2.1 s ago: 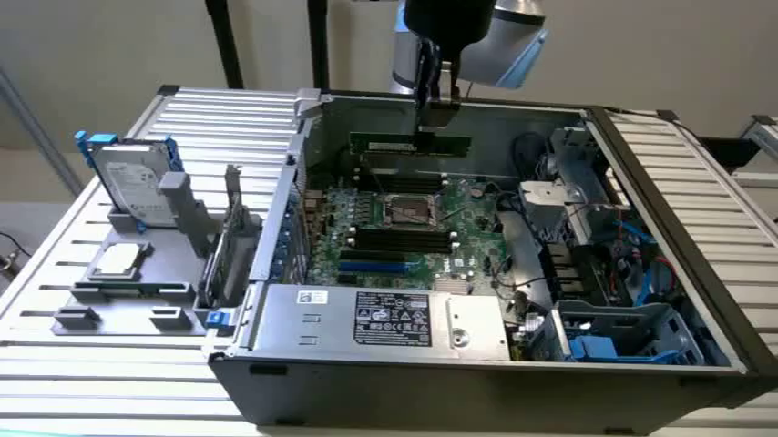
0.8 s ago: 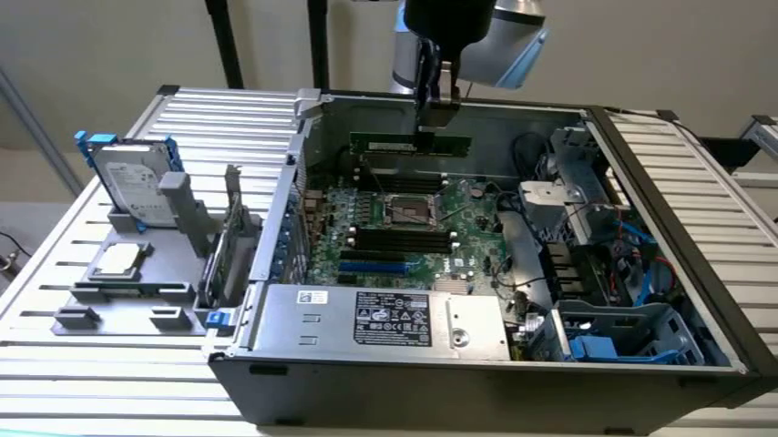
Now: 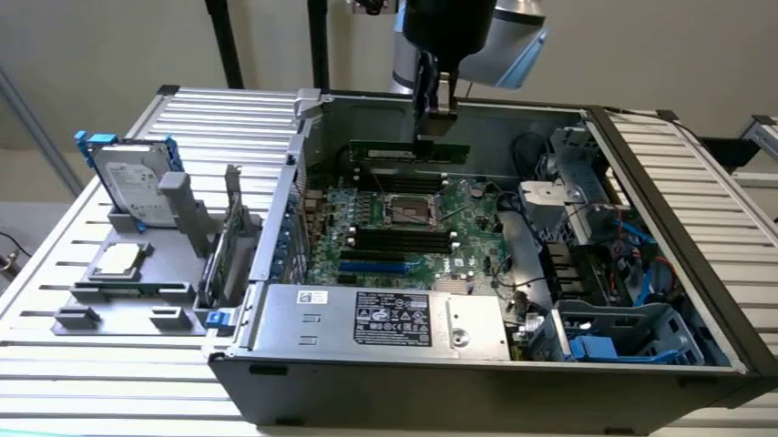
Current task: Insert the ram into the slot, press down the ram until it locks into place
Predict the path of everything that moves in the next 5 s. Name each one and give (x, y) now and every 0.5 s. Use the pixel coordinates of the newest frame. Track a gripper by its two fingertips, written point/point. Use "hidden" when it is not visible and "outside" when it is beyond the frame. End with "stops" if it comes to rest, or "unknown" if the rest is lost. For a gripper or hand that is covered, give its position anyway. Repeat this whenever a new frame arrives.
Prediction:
green RAM stick: (410, 152) (409, 159) (408, 165) (407, 171) (407, 177) (407, 182) (407, 186) (407, 190) (407, 194) (408, 199) (409, 204)
gripper: (418, 153)/(419, 155) (418, 160)/(418, 161) (417, 166)/(417, 168) (416, 173)/(416, 175) (415, 179)/(415, 181) (415, 180)/(415, 182) (415, 183)/(416, 184) (416, 188)/(416, 190) (416, 195)/(416, 197) (416, 201)/(416, 202) (418, 206)/(419, 208)

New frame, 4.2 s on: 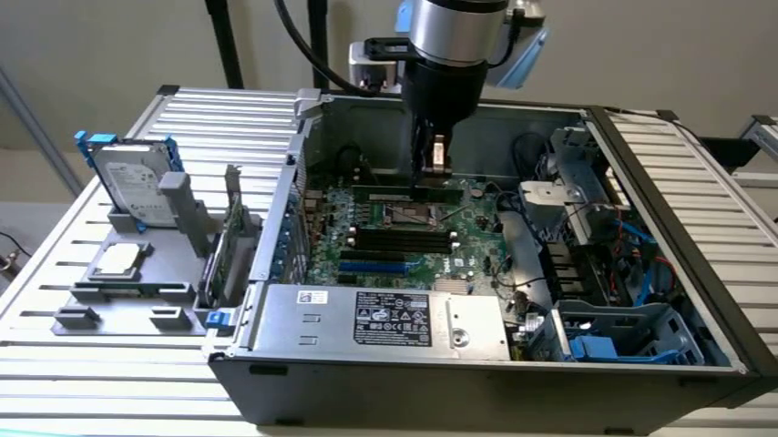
green RAM stick: (407, 195) (408, 201) (409, 206) (410, 211) (409, 217) (408, 223) (407, 228) stops
gripper: (416, 197)/(416, 199) (417, 203)/(417, 205) (419, 209)/(419, 210) (419, 214)/(419, 216) (418, 219)/(418, 221) (417, 224)/(417, 226) (416, 229)/(416, 231) stops

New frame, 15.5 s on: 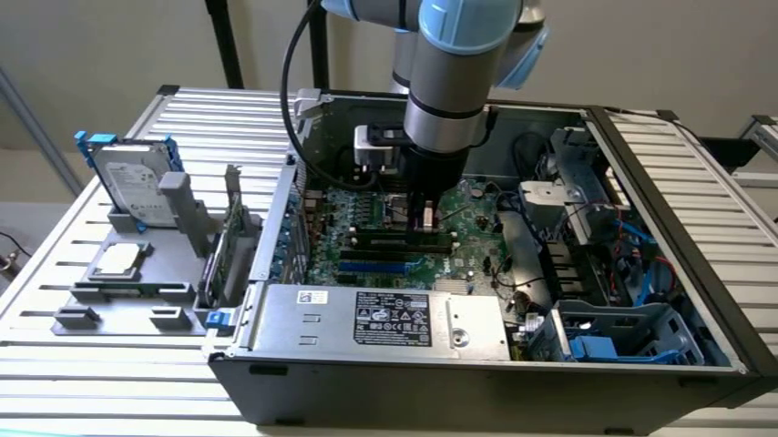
gripper: (411, 245)/(411, 246) (411, 245)/(411, 246) (410, 242)/(411, 248) (411, 235)/(412, 241) (412, 228)/(413, 235) (412, 229)/(412, 231) (412, 230)/(412, 230) (412, 230)/(412, 230) (409, 231)/(409, 231) stops

